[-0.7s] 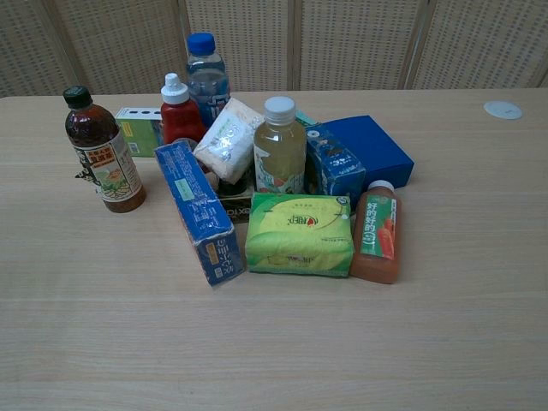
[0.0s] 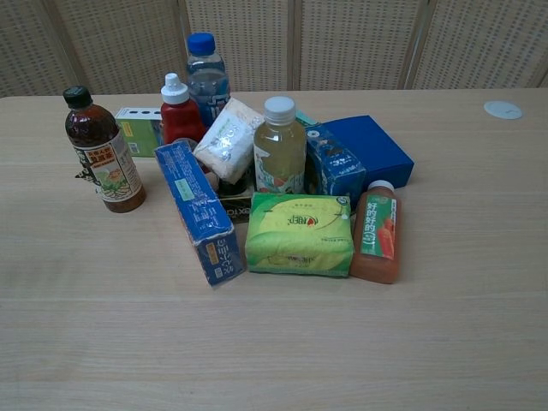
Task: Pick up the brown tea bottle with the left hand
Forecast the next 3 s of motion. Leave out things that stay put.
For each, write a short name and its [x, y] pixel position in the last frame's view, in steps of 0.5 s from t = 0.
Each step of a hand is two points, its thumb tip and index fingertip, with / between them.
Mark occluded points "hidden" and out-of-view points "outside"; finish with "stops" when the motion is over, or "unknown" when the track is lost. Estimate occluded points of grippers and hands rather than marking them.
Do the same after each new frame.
brown tea bottle: [105, 154] [105, 154] [105, 154] [119, 154] [109, 128] [60, 34] hidden
left robot hand: outside outside [68, 144]/[63, 108] [128, 172]/[113, 129] [117, 140]/[99, 104] [59, 37]/[41, 3] outside

